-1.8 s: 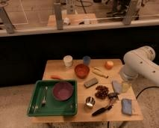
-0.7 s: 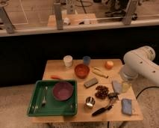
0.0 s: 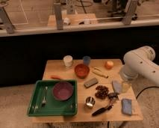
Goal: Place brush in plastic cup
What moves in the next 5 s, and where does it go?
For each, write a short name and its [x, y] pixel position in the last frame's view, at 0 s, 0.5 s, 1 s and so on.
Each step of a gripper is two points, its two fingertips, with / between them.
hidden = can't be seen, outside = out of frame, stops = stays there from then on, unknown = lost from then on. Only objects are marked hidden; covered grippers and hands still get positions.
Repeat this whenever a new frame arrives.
black-handled dish brush: [106, 106] [106, 106] [106, 106] [106, 106] [106, 106] [106, 106] [106, 106] [106, 106] [106, 106] [106, 104] [109, 100]
robot's right gripper: [123, 93]/[118, 75] [123, 93]/[118, 75] [122, 98]/[115, 80] [120, 105]/[112, 87] [116, 107]/[110, 88] [113, 110]/[106, 92] [111, 115]/[102, 96] [108, 119]/[100, 100] [104, 116]/[100, 105] [103, 112]/[102, 110] [104, 109]/[104, 107]

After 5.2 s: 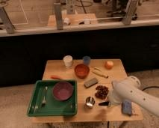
black-handled dish brush: [110, 99] [113, 85] [112, 70] [111, 59] [110, 59] [102, 57] [96, 55] [92, 55] [90, 55] [89, 56] [89, 56]
robot's right gripper: [107, 105]/[106, 104] [113, 89]/[112, 88] [113, 70]/[113, 69] [111, 62]/[111, 61] [111, 62]/[110, 61] [101, 60]/[101, 59] [96, 58]/[95, 57] [93, 58]/[92, 57] [91, 59]/[90, 58] [89, 59]/[89, 58] [89, 59]/[89, 58]

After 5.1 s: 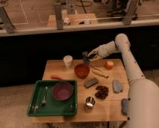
robot's right gripper: [89, 59]/[89, 58] [89, 59]/[89, 58] [90, 59]/[90, 58] [90, 59]/[90, 59] [90, 60]/[90, 59] [90, 60]/[90, 59] [89, 60]/[89, 60] [89, 60]/[89, 60] [88, 61]/[88, 60] [88, 61]/[88, 60] [89, 62]/[88, 57]

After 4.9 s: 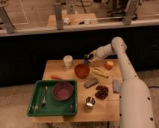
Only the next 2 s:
black-handled dish brush: [88, 58] [88, 58] [89, 59] [88, 63] [89, 66]
blue plastic cup: [87, 61] [87, 61] [86, 61] [84, 60] [82, 58]
red bowl: [82, 71] [82, 71] [82, 71] [84, 71] [86, 71]
robot's right gripper: [89, 61]/[88, 58] [90, 66]/[88, 54] [90, 67]/[88, 54] [91, 67]/[89, 53] [95, 66]/[93, 53]

